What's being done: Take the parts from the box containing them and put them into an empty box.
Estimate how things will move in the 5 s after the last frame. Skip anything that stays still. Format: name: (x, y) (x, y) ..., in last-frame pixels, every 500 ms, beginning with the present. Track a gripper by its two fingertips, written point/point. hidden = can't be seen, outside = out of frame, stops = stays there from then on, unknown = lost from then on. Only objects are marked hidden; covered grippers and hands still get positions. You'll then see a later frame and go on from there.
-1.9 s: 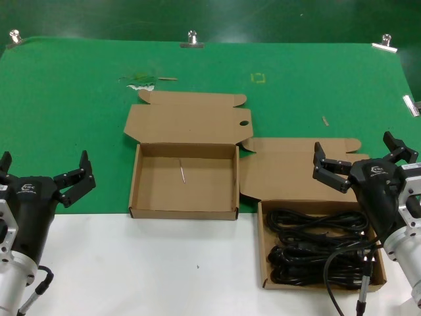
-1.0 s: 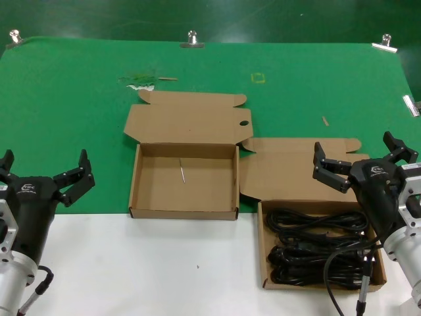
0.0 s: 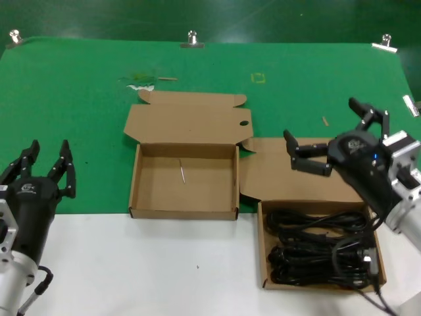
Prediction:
robot's left gripper: (11, 166)/(48, 164) (23, 163)/(37, 162) (28, 162)/(33, 162) stops
robot's right gripper: (262, 148)/(319, 115) (248, 157)/(286, 101) (297, 231)/(281, 162) (349, 260)/(311, 199) (337, 288)/(299, 229) (310, 294)/(278, 236) (311, 293)/(284, 236) (309, 278)/(287, 223) (305, 279)/(285, 228) (298, 276)/(283, 236) (290, 267)/(283, 250)

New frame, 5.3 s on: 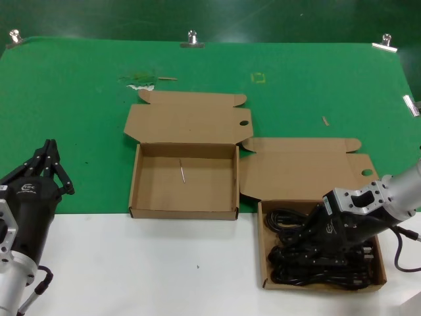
bundled black power cord: (322, 253) (321, 227) (297, 197) (239, 168) (196, 153) (191, 154) (194, 160) (195, 165) (193, 159) (187, 164) (181, 168)
robot's right gripper: (288, 265)/(284, 254) (287, 250)/(283, 240) (268, 204)/(265, 194) (211, 184)/(208, 174) (162, 173)/(160, 163) (150, 170)/(149, 160) (156, 178)/(156, 168) (159, 182)/(158, 172) (156, 178)/(155, 168) (155, 177)/(155, 166) (156, 182)/(155, 162)

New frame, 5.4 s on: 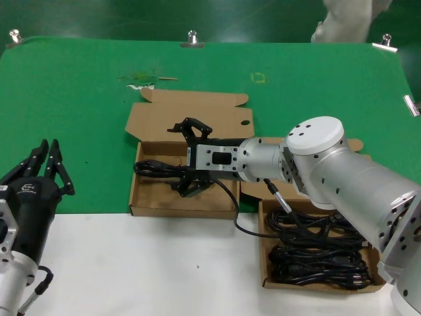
robot's left gripper: (27, 162)/(34, 162) (21, 163)/(39, 162) (7, 167)/(51, 164) outside/(62, 169) outside/(65, 170) stops
robot's right gripper: (158, 190)/(157, 153) (161, 197)/(159, 146) (147, 215)/(153, 159) (134, 223)/(157, 169) (150, 208)/(187, 163) (196, 184)/(244, 153) (265, 161)/(324, 142) (289, 154)/(351, 138) stops

